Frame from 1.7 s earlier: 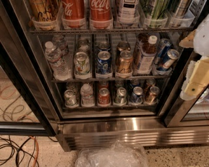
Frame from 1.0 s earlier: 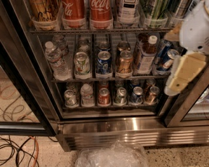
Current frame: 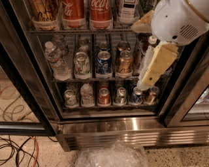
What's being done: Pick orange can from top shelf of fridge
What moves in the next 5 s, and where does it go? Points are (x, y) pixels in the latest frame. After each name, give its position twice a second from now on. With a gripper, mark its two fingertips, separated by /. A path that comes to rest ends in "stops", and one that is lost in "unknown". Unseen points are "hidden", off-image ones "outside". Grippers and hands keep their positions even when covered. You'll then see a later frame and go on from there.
robot gripper with yellow fingers: (140, 88)/(132, 28) (117, 90)/(121, 30) (96, 88)/(106, 30) (78, 87)/(95, 32) (67, 89)/(96, 38) (55, 91)/(101, 52) (56, 81)/(109, 51) (59, 73)/(115, 48) (57, 68)/(111, 42) (50, 60)/(101, 32) (45, 60)/(88, 28)

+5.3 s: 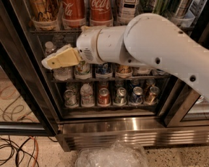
robot gripper with yellow fingers: (43, 63)/(82, 28) (36, 70)/(75, 29) (28, 71)/(67, 28) (16, 70)/(52, 26) (1, 71)/(36, 26) (0, 72)/(25, 27) (0, 70)/(17, 25) (0, 71)/(18, 26) (0, 82)/(23, 38) (0, 95)/(30, 53) (0, 97)/(33, 56)

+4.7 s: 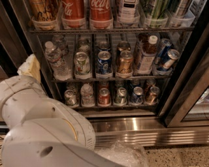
robot gripper with yellow fingers: (0, 97)/(33, 55) (0, 97)/(33, 56) (0, 91)/(38, 51) (0, 83)/(46, 43) (0, 76)/(52, 38) (0, 70)/(58, 33) (0, 64)/(63, 29) (0, 51)/(67, 19) (0, 41)/(70, 11) (0, 28)/(74, 3) (0, 12)/(75, 0)

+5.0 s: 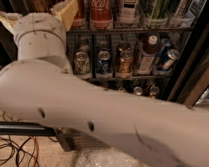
orange LaCroix can: (44, 10) (44, 10) (44, 10) (44, 10) (44, 10) (44, 10) (44, 10) (42, 9) (41, 8) (40, 8) (37, 6)
robot gripper with yellow fingers: (0, 12)/(75, 0) (0, 6)/(70, 0) (0, 2)/(62, 0) (3, 0)/(55, 0) (13, 0)/(55, 0) (18, 1)/(55, 0) (20, 2)/(54, 0) (22, 3)/(52, 0) (25, 1)/(52, 0) (28, 2)/(52, 0) (25, 1)/(49, 0)

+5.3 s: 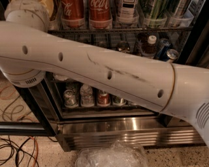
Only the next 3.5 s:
orange LaCroix can: (35, 4) (35, 4) (36, 4) (31, 1) hidden (36, 22) (60, 48) (58, 46)
robot gripper with yellow fingers: (22, 0)/(47, 0) (23, 0)/(47, 0) (24, 0)/(48, 0) (13, 0)/(40, 0) (11, 8)/(40, 7) (21, 26)/(50, 24) (47, 52)/(73, 50) (45, 50)/(72, 48)

